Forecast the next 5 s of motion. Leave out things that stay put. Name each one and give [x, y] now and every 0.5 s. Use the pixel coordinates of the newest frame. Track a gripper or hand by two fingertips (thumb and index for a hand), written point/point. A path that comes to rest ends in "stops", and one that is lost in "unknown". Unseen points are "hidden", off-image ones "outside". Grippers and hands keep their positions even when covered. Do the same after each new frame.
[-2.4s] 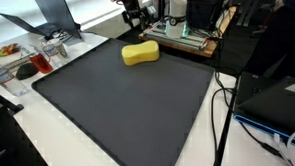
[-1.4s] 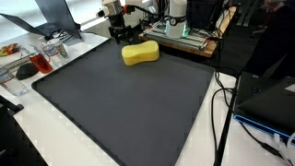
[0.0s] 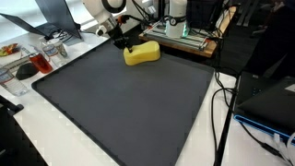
yellow sponge: [142, 53] [139, 43] [137, 33] [130, 22] [110, 12] [106, 20] [108, 50] [109, 64] stops
gripper: [128, 53]/[132, 52] [132, 46]/[132, 46] [128, 31]/[129, 30] [115, 14]/[115, 13] outside outside outside outside [100, 9]/[105, 12] [107, 18]/[117, 27] [110, 26]/[124, 37]

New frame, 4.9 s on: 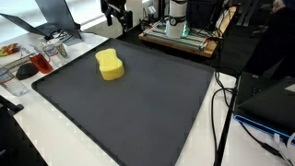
human hand on the left: outside outside outside outside outside outside outside outside outside [233, 0]/[228, 8] [238, 2]/[232, 13]
gripper: [110, 25]/[124, 35] [114, 33]/[130, 44] [118, 41]/[135, 48] [116, 39]/[133, 43] [113, 35]/[129, 36] [110, 30]/[125, 30] [106, 25]/[118, 25] [99, 24]/[108, 24] [97, 28]/[103, 26] [92, 31]/[99, 29] [85, 34]/[94, 33]

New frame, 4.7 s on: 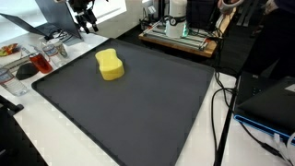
white VR controller: [231, 2] [240, 5] [251, 9] [262, 12] [283, 13] [292, 13] hidden hidden hidden hidden hidden
human hand on the left: [235, 0]/[229, 10] [242, 3]/[235, 15] [254, 8]/[247, 22] [265, 12]/[259, 26] [286, 12]/[280, 27] [293, 12]/[291, 29] outside outside outside outside outside
gripper: [89, 33]/[97, 31] [83, 34]/[93, 32] [78, 37]/[92, 34] [77, 42]/[91, 37] [78, 49]/[94, 42] [82, 56]/[98, 47] [82, 61]/[99, 51] [88, 65]/[104, 55] [92, 67]/[110, 60] [106, 66]/[124, 61] [123, 56]/[141, 53]

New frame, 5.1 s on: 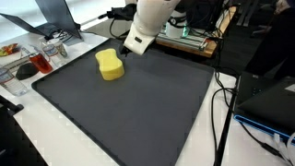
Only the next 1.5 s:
gripper: [125, 55]/[142, 52] [133, 40]/[150, 36] [129, 20]/[147, 18] outside

